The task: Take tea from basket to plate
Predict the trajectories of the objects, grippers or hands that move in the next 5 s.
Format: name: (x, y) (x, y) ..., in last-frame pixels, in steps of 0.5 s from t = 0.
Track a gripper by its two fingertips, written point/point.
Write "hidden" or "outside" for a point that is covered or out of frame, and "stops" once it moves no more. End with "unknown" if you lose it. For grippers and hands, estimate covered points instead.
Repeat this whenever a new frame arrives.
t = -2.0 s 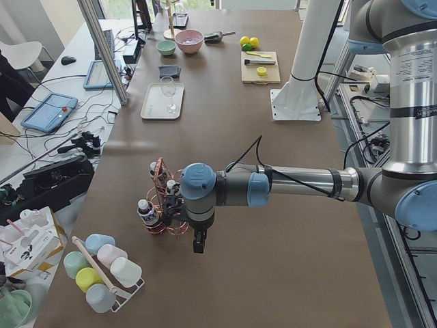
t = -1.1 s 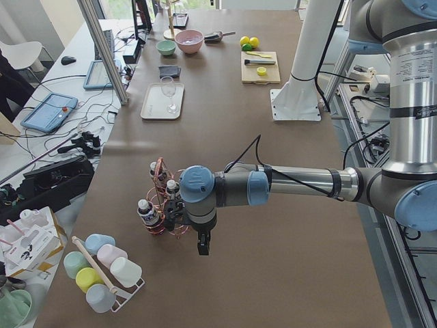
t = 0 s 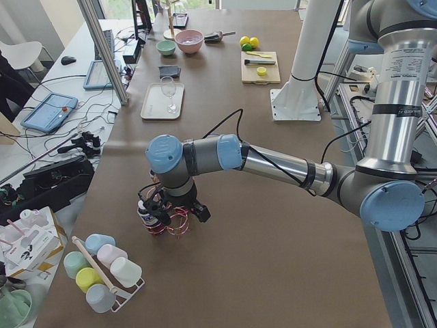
copper wire basket: (171, 201) (171, 201) (171, 201) (171, 201) (171, 201) (171, 201) (171, 201) (172, 202) (173, 203) (189, 165) (205, 126)
tea bottle: (159, 178) (159, 178) (159, 178) (159, 178) (159, 178) (159, 178) (159, 179) (160, 180) (160, 181) (176, 146) (192, 110)
tea bottle: (150, 217) (150, 217) (150, 217) (150, 217) (150, 217) (150, 217) (152, 217) (155, 218) (158, 219) (175, 181) (192, 142)
tea bottle: hidden hidden hidden (178, 196) (178, 196) (178, 196) (178, 196) (179, 196) (180, 196) (196, 160) (211, 122)
robot's left gripper: (201, 215)/(180, 201) (189, 202)/(164, 195) (170, 189)/(144, 185) (161, 179)/(135, 181) (163, 173)/(138, 177) (178, 170)/(157, 171) (178, 176)/(165, 176) (174, 176)/(168, 176) (172, 169)/(166, 169) (180, 130)/(174, 130) (199, 89)/(194, 90)
robot's right gripper: (212, 6)/(211, 1) (209, 7)/(207, 2) (206, 13)/(202, 8) (204, 17)/(198, 13) stops

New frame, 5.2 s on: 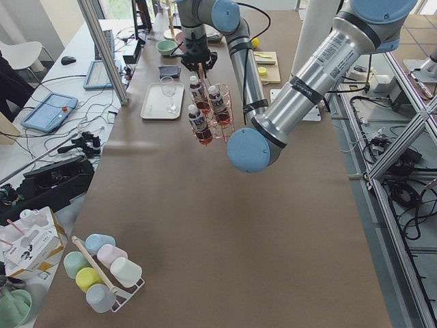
copper wire basket: (212, 109) (218, 96) (223, 91) (227, 91) (232, 91) stops
tea bottle: (199, 94) (207, 82) (214, 78) (218, 77) (223, 77) stops
tea bottle: (199, 124) (205, 109) (211, 102) (216, 101) (221, 100) stops
tea bottle: (218, 105) (224, 93) (229, 88) (233, 88) (238, 87) stops
robot's left gripper: (206, 76)/(201, 77) (217, 61)/(213, 62) (226, 59)/(222, 60) (233, 61)/(229, 62) stops
robot's right gripper: (205, 19)/(202, 15) (205, 19)/(202, 15) (205, 20)/(202, 16) (206, 20)/(202, 16) (205, 17)/(201, 13) (204, 15)/(200, 11) (204, 19)/(197, 15) (206, 35)/(197, 31) (219, 47)/(208, 44) (231, 56)/(219, 54) (233, 60)/(222, 58)

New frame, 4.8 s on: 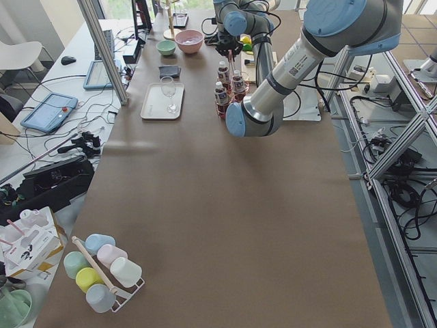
robot's right gripper: (233, 59)/(221, 56) (232, 62)/(222, 60) (231, 66)/(221, 62) (231, 66)/(221, 63) (229, 67)/(220, 65) (228, 68)/(220, 65) (227, 68)/(220, 66) (226, 68)/(222, 66) (227, 67)/(222, 65) (230, 64)/(225, 63) (232, 61)/(227, 60)

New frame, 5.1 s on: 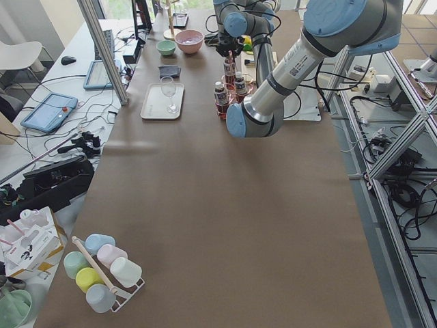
copper wire basket: (235, 92) (234, 91) (232, 91) (231, 90) (228, 90) (222, 92) (216, 96) (214, 127) (212, 158) (200, 178) (185, 190)
tea bottle: (230, 72) (227, 67) (224, 62) (219, 55) (209, 47) (196, 45) (184, 45) (172, 53) (161, 62) (158, 70) (158, 74)
tea bottle: (222, 100) (221, 100) (221, 99) (220, 99) (218, 99) (211, 102) (204, 109) (199, 140) (193, 172) (179, 192) (162, 203)
tea bottle: (240, 88) (240, 88) (239, 87) (238, 87) (236, 87) (229, 90) (223, 95) (220, 124) (218, 153) (206, 173) (191, 185)
robot's left gripper: (234, 62)/(230, 63) (234, 62)/(230, 62) (234, 62)/(230, 62) (233, 61)/(230, 62) (233, 61)/(230, 61) (226, 61)/(222, 61) (218, 75)/(213, 75) (209, 102)/(204, 102) (205, 132)/(200, 131) (199, 155)/(194, 155) (175, 172)/(170, 171)
robot's right gripper: (232, 60)/(227, 59) (230, 55)/(225, 54) (226, 48)/(221, 47) (221, 39)/(217, 38) (210, 30)/(206, 29) (193, 26)/(190, 24) (177, 31)/(174, 29) (163, 38)/(161, 36) (155, 47)/(153, 45) (156, 57)/(154, 55) (158, 62)/(155, 59)

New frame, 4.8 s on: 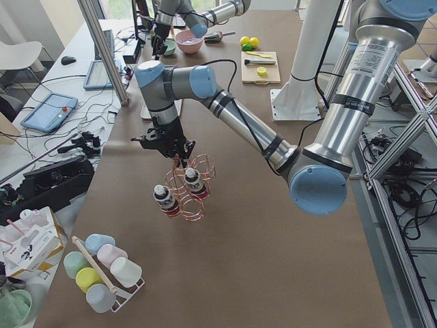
copper wire basket: (189, 188) (177, 194) (165, 200) (156, 204) stops
tea bottle: (167, 201) (153, 208) (140, 214) (131, 218) (134, 216) (134, 216) (132, 217) stops
tea bottle: (196, 183) (183, 190) (170, 196) (162, 201) stops
robot's left gripper: (186, 166)/(181, 166) (157, 176)/(152, 176) (144, 181)/(140, 181) (142, 185)/(137, 184) (142, 186)/(137, 185) (148, 186)/(130, 183) (160, 170)/(137, 167) (178, 159)/(154, 156) (192, 176)/(168, 171) (202, 195)/(179, 186) (206, 216)/(184, 203)
robot's right gripper: (157, 61)/(155, 58) (159, 63)/(156, 61) (160, 64)/(157, 62) (161, 65)/(159, 63) (162, 65)/(159, 63) (165, 64)/(159, 58) (166, 62)/(159, 56) (168, 52)/(161, 47) (175, 35)/(168, 30) (186, 21)/(179, 16) (198, 17)/(193, 12)

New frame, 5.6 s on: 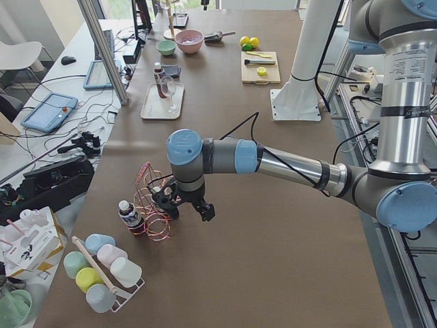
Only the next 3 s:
robot's left gripper: (205, 219)/(186, 202) (204, 226)/(191, 205) (199, 232)/(198, 207) (193, 233)/(200, 208) (192, 234)/(200, 209) stops
robot's right gripper: (207, 13)/(204, 8) (214, 10)/(215, 5) (223, 10)/(223, 4) (224, 12)/(225, 6) (221, 12)/(221, 6) stops

